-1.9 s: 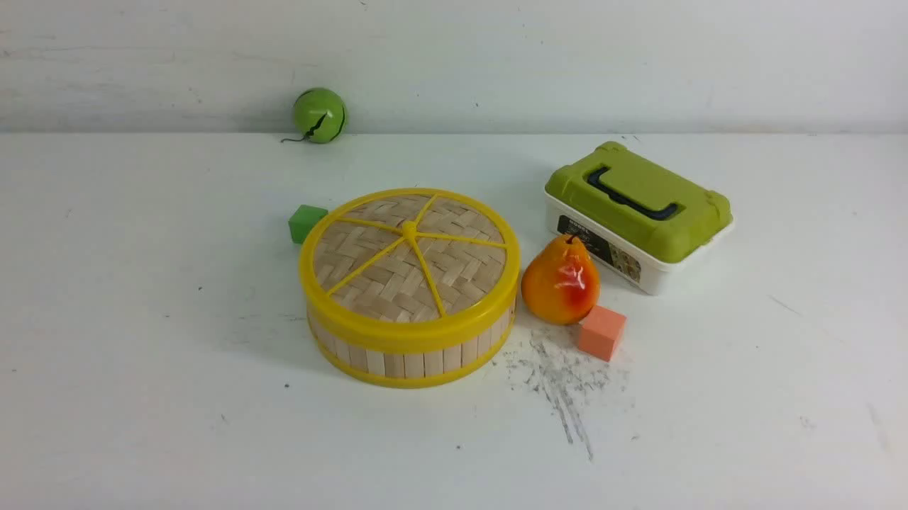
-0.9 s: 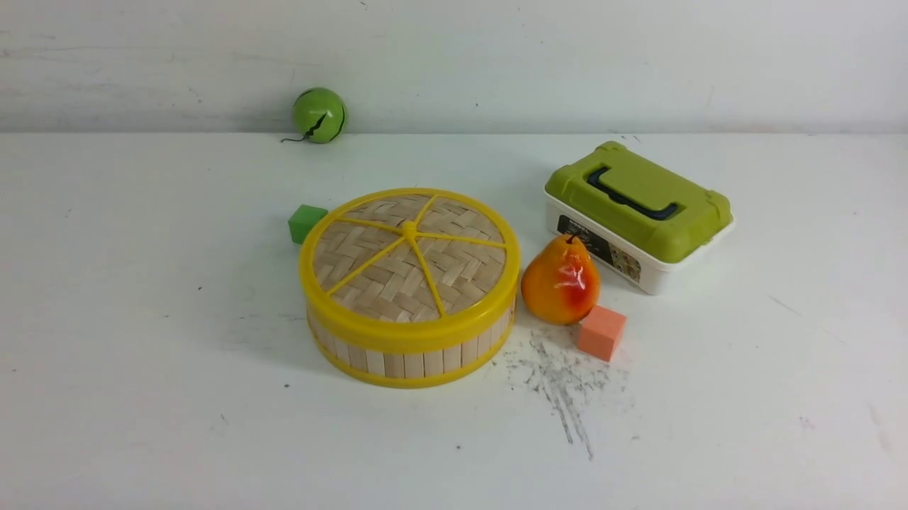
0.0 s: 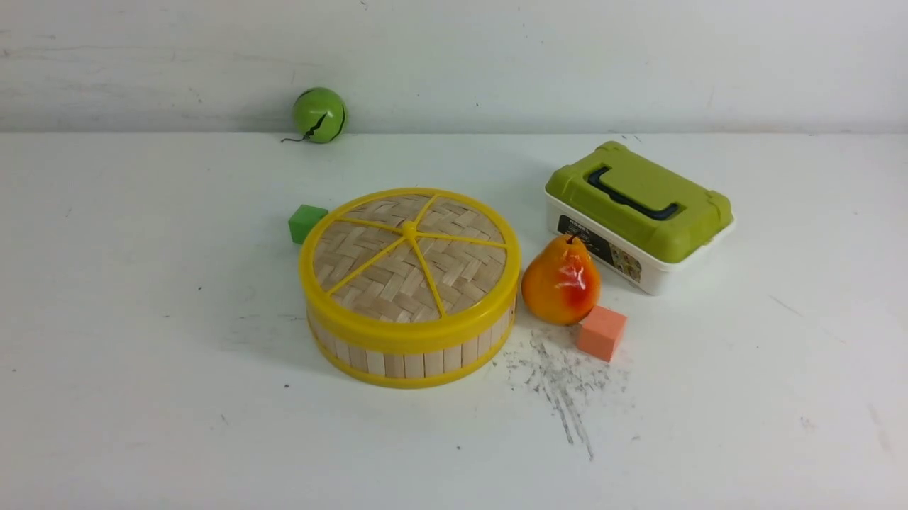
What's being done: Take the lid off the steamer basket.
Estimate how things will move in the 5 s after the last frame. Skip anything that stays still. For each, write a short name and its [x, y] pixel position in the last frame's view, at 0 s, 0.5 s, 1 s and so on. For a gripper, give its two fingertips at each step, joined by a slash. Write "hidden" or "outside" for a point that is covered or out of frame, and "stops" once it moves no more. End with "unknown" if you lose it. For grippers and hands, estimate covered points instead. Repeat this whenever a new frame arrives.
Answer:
yellow-rimmed woven steamer lid: [410, 265] [410, 265] [410, 265] [410, 265] [410, 265] [410, 265] [410, 265] [410, 265] [413, 256] [363, 266] [275, 291]
robot's left gripper: outside outside outside outside [105, 251]/[105, 251] [291, 221]/[291, 221] [401, 174]/[407, 175] [400, 217]/[442, 228] [408, 227]/[418, 230] [347, 21]/[362, 23] [128, 215]/[142, 214]

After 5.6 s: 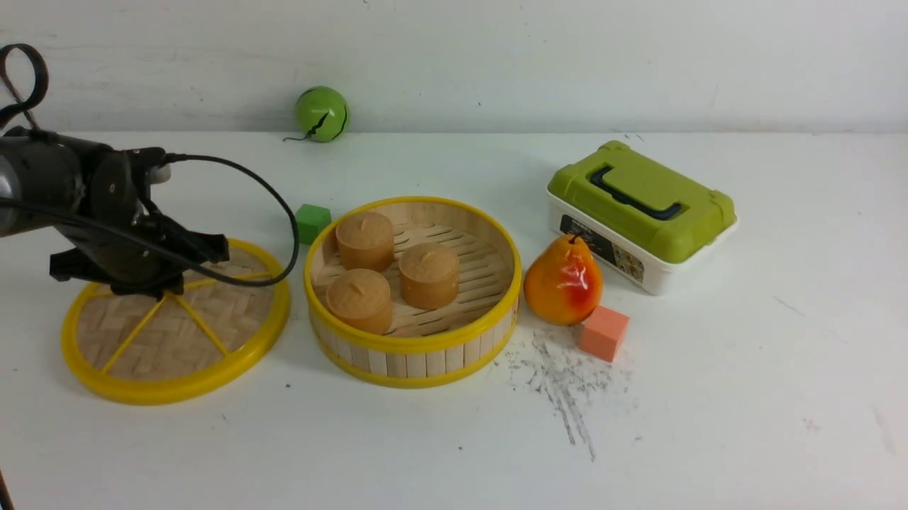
robot's left gripper: [163, 287]/[176, 286] [113, 184]/[153, 178] outside outside outside outside outside outside outside outside outside

